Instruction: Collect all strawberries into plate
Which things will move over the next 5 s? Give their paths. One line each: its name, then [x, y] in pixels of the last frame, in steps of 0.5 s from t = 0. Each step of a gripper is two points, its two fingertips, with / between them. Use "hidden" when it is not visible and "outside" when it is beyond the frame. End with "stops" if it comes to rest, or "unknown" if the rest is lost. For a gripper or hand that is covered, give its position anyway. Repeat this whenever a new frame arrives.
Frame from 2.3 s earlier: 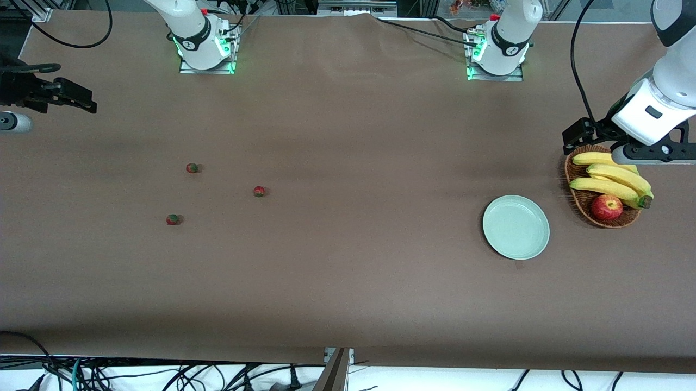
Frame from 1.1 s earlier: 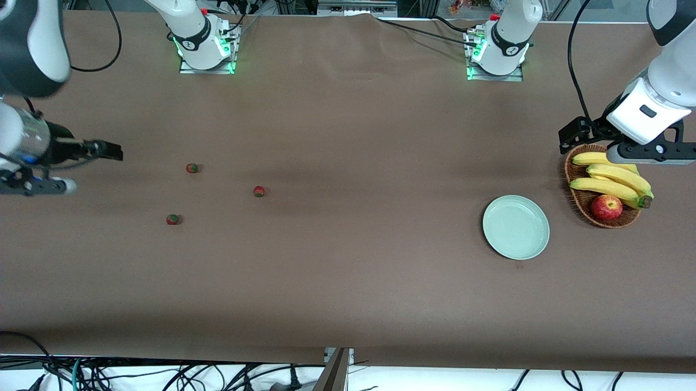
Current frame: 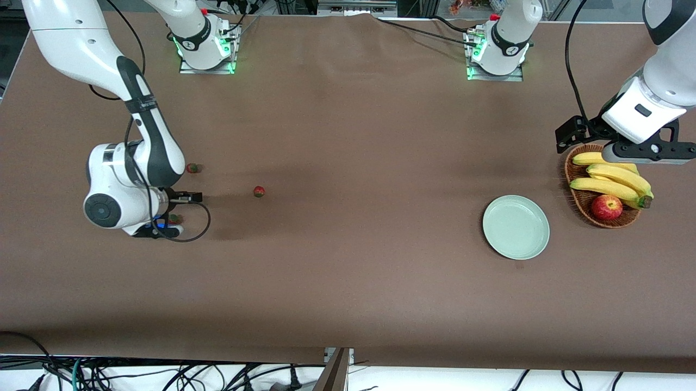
small red strawberry: [193, 168] hidden hidden hidden hidden hidden hidden hidden hidden [399, 193] hidden
robot's left gripper: [559, 149]/[603, 151] [555, 146]/[598, 148] [556, 145]/[599, 146] [556, 145]/[599, 146] [556, 145]/[599, 146] [556, 145]/[599, 146] [554, 144]/[597, 146] [550, 144]/[592, 146] [506, 173]/[542, 177] [440, 192]/[471, 194] [392, 196]/[421, 192]
robot's right gripper: [166, 196]/[196, 196] [175, 177]/[203, 177] [180, 170]/[207, 170] [186, 170]/[201, 170] [187, 171]/[197, 171] [246, 182]/[256, 183] [353, 177]/[362, 181] [402, 182]/[410, 186] [385, 196]/[408, 205] [290, 209]/[321, 212] [227, 201]/[258, 198]

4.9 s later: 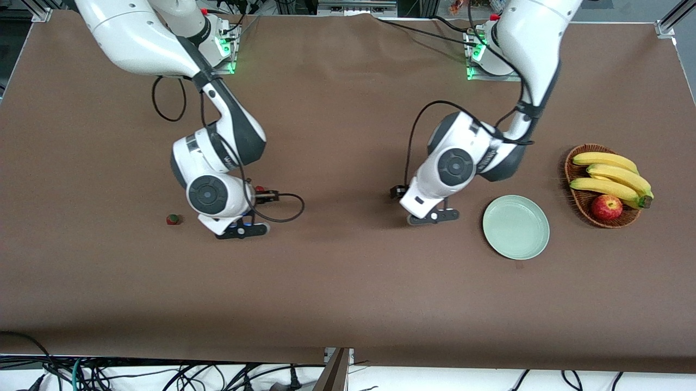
small red strawberry: [173, 219] [173, 219] [173, 219] [173, 219] [173, 219] hidden [312, 198] [348, 196] [405, 194] [408, 202] [408, 202]
robot's left gripper: [399, 195]/[428, 192] [382, 195]/[409, 191] [385, 191]/[407, 188] [407, 195]/[417, 193] [470, 199]/[481, 200] [497, 204]/[508, 206] [500, 211]/[511, 213] [500, 216]/[521, 220] [487, 215]/[519, 220] [474, 214]/[505, 216] [436, 203]/[467, 204]
robot's right gripper: [238, 201]/[269, 199] [170, 210]/[201, 209] [156, 216]/[186, 214] [158, 218]/[182, 215] [165, 220]/[175, 218] [190, 216]/[200, 213] [276, 199]/[286, 199] [372, 191]/[381, 193] [407, 191]/[416, 193] [394, 199]/[418, 207] [316, 205]/[345, 210]

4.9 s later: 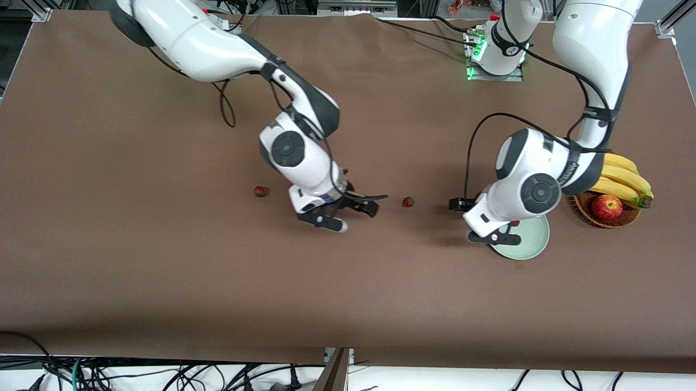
small red strawberry: [259, 191] hidden [259, 191] hidden hidden hidden [286, 195] [334, 197] [394, 199] [418, 216] [428, 229]
robot's left gripper: [454, 207]/[484, 209] [398, 197]/[426, 199] [402, 203]/[420, 205] [399, 199]/[416, 201] [405, 202]/[415, 203] [469, 217]/[479, 220] [504, 225]/[514, 230] [500, 224]/[523, 238] [486, 222]/[514, 237] [483, 220]/[512, 234] [455, 217]/[484, 226]
robot's right gripper: [341, 207]/[369, 214] [262, 203]/[293, 203] [232, 202]/[262, 199] [243, 191]/[271, 187] [246, 190]/[272, 186] [254, 189]/[265, 188] [269, 191]/[278, 190] [349, 200]/[357, 202] [406, 197]/[413, 199] [392, 204]/[412, 209] [317, 215]/[349, 217]

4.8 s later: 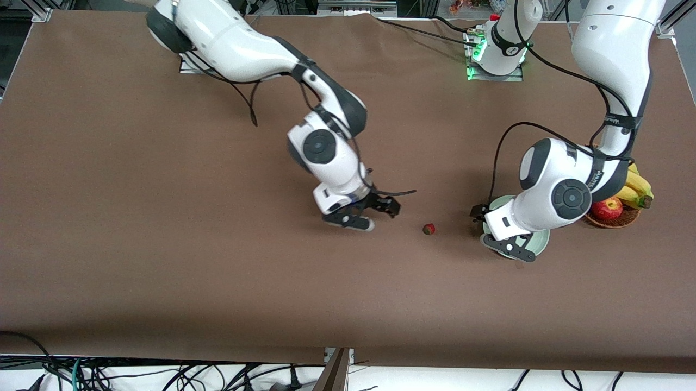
small red strawberry: [428, 229] [428, 229] hidden hidden hidden hidden hidden hidden [510, 241] stops
robot's left gripper: [475, 218]/[504, 230] [431, 220]/[459, 230] [407, 216]/[434, 223] [417, 224]/[435, 228] [439, 235]/[449, 238] [495, 229]/[505, 234] [506, 232]/[519, 243] [511, 224]/[540, 244] [539, 186]/[579, 199] [583, 147]/[629, 150] [589, 144]/[635, 146]
robot's right gripper: [360, 210]/[390, 216] [263, 221]/[297, 217] [143, 199]/[180, 191] [58, 155]/[100, 154] [39, 137]/[83, 136] [26, 113]/[72, 115] [32, 114]/[77, 116] stops

